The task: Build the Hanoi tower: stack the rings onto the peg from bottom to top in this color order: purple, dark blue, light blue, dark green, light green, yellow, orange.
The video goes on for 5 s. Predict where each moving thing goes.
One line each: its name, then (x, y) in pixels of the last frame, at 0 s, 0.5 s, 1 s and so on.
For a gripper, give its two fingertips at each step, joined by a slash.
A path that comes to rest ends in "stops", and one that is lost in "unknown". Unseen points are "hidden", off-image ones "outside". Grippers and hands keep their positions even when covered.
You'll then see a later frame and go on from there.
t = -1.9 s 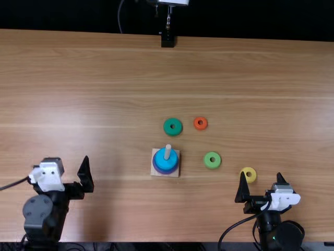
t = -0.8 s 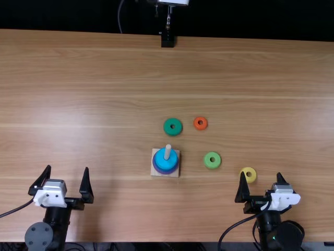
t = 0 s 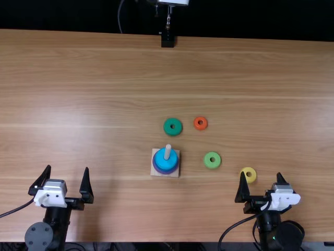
robot's right gripper: (242, 172)/(277, 173) (242, 172)/(277, 173) (244, 170)/(280, 170) (261, 162)/(302, 162) (258, 127)/(298, 127) (225, 80)/(264, 72) (183, 121)/(212, 105) (170, 118)/(198, 108) (162, 119)/(189, 110) (155, 126)/(181, 115) (155, 120)/(182, 110)

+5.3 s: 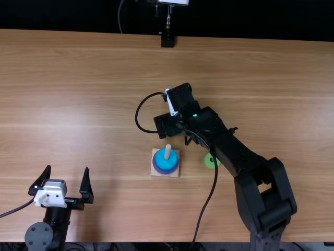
dark green ring: (173, 127) (173, 127) (173, 127) (173, 127) (173, 127) hidden hidden (178, 118) (174, 118) hidden hidden
robot's right gripper: (157, 123)/(183, 113) (156, 122)/(183, 112) (157, 124)/(184, 115) (156, 126)/(183, 117) (160, 128)/(181, 120) (162, 127)/(179, 120) (165, 128)/(183, 121) (164, 113)/(183, 106) (164, 109)/(184, 100) (161, 137)/(181, 125) (156, 151)/(175, 138)

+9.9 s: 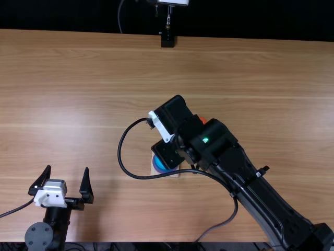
robot's right gripper: (157, 153)/(174, 139) (157, 153)/(174, 138) (155, 155)/(176, 138) (147, 149)/(172, 128) (146, 135)/(168, 118) (163, 135)/(170, 129) (168, 134)/(170, 133) (170, 138)/(170, 138) (167, 143)/(167, 143) (164, 144)/(164, 144) (165, 147)/(165, 147)

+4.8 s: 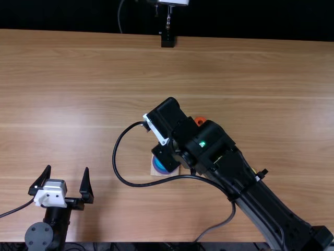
robot's right gripper: (165, 147)/(165, 147) (165, 146)/(165, 146) (165, 146)/(165, 146) (164, 144)/(164, 144) (158, 135)/(158, 135) (161, 132)/(161, 132) (163, 135)/(163, 135) (165, 138)/(165, 138) (165, 138)/(165, 138) (178, 125)/(195, 115) (193, 133)/(219, 125)

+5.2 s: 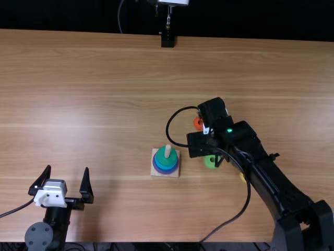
robot's right gripper: (191, 144)/(218, 139) (202, 144)/(231, 144) (202, 149)/(231, 149) (201, 150)/(231, 149) (198, 153)/(228, 152) (194, 159)/(223, 156) (192, 162)/(221, 159) (199, 163)/(214, 162) (198, 163)/(215, 162) (200, 159)/(216, 156) (195, 154)/(212, 148)

